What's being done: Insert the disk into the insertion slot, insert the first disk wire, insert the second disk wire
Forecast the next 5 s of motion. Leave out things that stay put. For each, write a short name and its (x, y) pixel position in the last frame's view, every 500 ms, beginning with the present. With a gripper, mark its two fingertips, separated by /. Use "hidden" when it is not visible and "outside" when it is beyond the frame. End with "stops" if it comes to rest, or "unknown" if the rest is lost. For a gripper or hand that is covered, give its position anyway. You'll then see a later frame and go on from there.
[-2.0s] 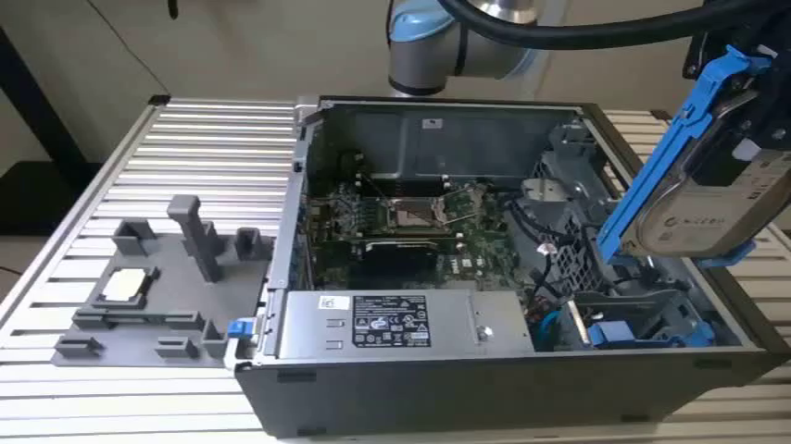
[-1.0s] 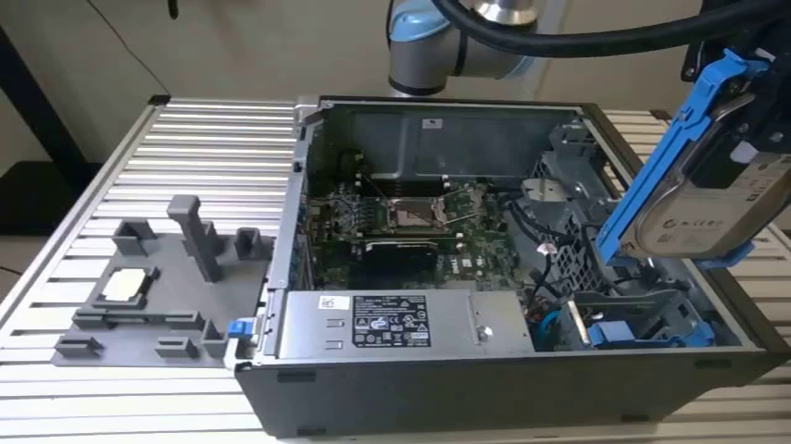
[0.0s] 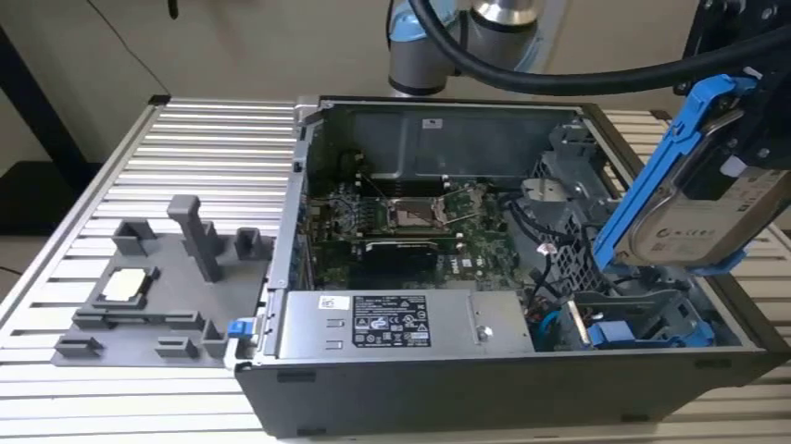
hard disk in blue caddy: (714, 184) (710, 195) (707, 202) (704, 207) (701, 213) (698, 219) (695, 224) (692, 230) (689, 235) (686, 240) (683, 246)
gripper: (678, 172)/(698, 193) (676, 181)/(696, 204) (675, 190)/(694, 212) (676, 196)/(695, 219) (675, 202)/(694, 224) (671, 207)/(690, 230) (669, 212)/(687, 235) (666, 217)/(684, 240) (664, 223)/(681, 246) (661, 229)/(677, 252) (657, 234)/(673, 256)

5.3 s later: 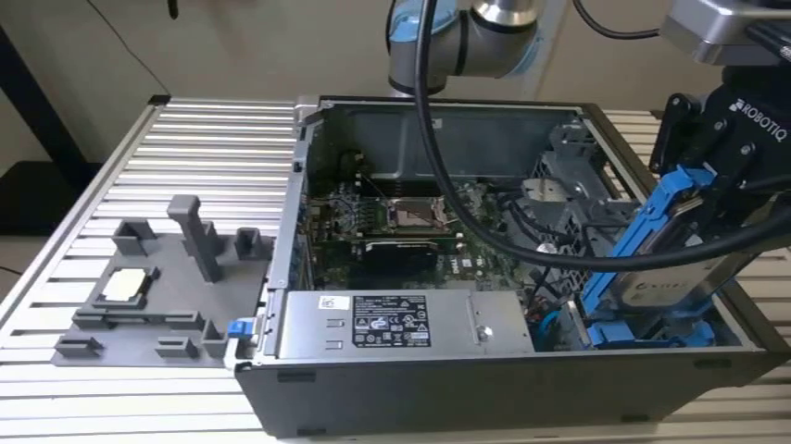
hard disk in blue caddy: (681, 249) (679, 252) (678, 254) (676, 257) (674, 261) (670, 266) (665, 273) (660, 279) (656, 285) (651, 291) (645, 299)
gripper: (654, 234)/(670, 256) (652, 235)/(668, 258) (650, 238)/(666, 261) (649, 242)/(664, 264) (647, 246)/(661, 268) (642, 253)/(656, 275) (637, 259)/(651, 281) (632, 266)/(645, 287) (628, 272)/(640, 294) (623, 278)/(635, 299) (621, 280)/(633, 302)

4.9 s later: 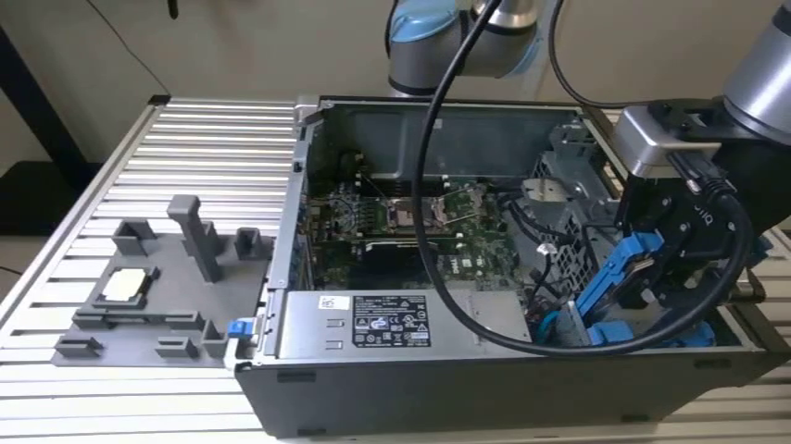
hard disk in blue caddy: (648, 295) (632, 317) (623, 331) stops
gripper: (621, 280)/(633, 302) (620, 278)/(635, 304) (619, 272)/(639, 307) (628, 260)/(649, 296) (640, 244)/(663, 280) (649, 235)/(674, 271) (665, 234)/(691, 269) (669, 232)/(697, 268) (665, 230)/(692, 265) (662, 228)/(690, 262) (666, 225)/(693, 259)

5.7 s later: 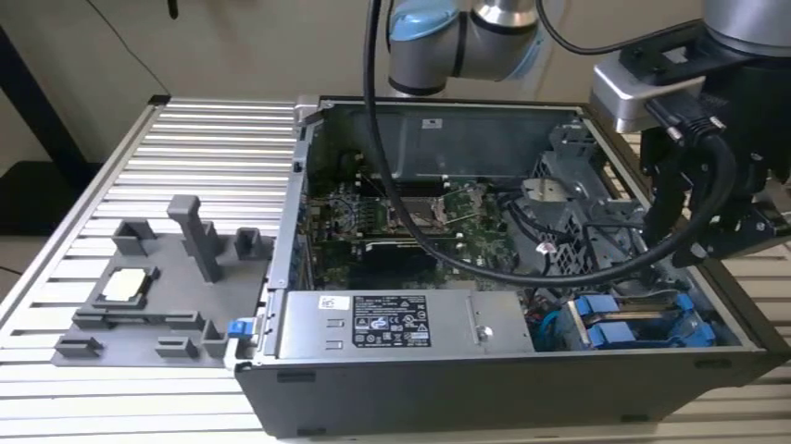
gripper: (660, 225)/(687, 259) (656, 223)/(682, 256) (653, 220)/(679, 252) (654, 218)/(681, 250) (649, 219)/(676, 250) (637, 215)/(662, 245) (636, 215)/(661, 244) (636, 214)/(662, 244) (638, 213)/(664, 242) (638, 213)/(664, 242) (646, 223)/(655, 233)

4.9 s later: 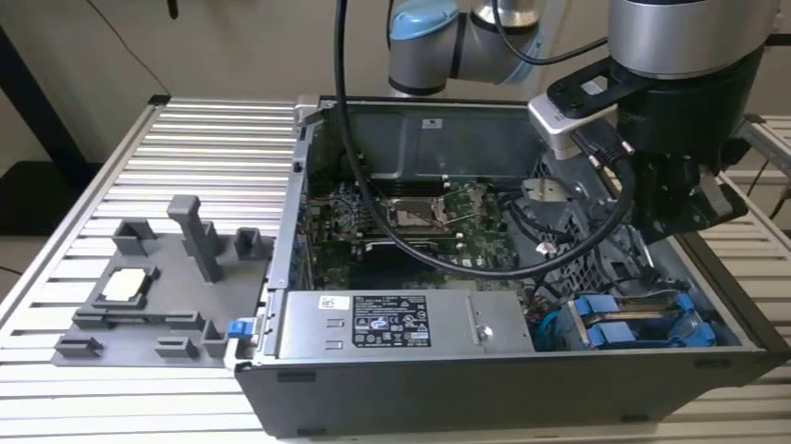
gripper: (644, 220)/(658, 236) (647, 224)/(654, 232) (649, 225)/(656, 233) (651, 230)/(658, 237) (651, 234)/(658, 241) (651, 237)/(658, 244) (652, 237)/(659, 245) (659, 252)/(666, 260) (664, 266)/(671, 275) (657, 253)/(663, 262) (653, 252)/(659, 261)

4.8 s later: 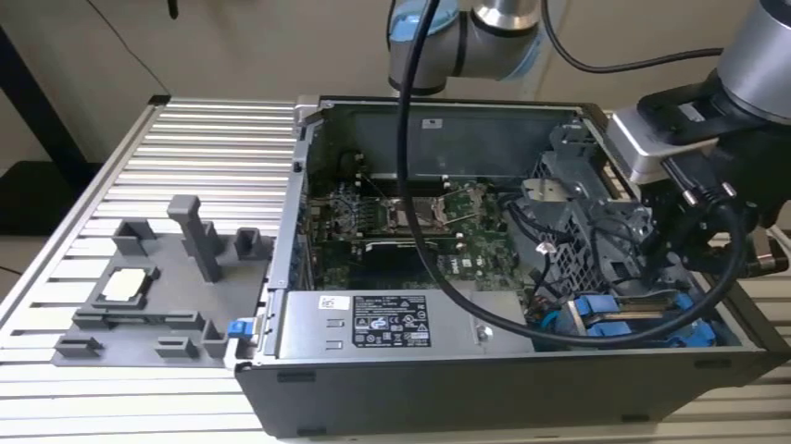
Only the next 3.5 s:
gripper: (654, 251)/(660, 259) (652, 253)/(658, 262) (653, 255)/(659, 263) (661, 256)/(666, 265) (667, 258)/(672, 267) (665, 257)/(670, 266) (665, 258)/(670, 267) (665, 264)/(670, 273)

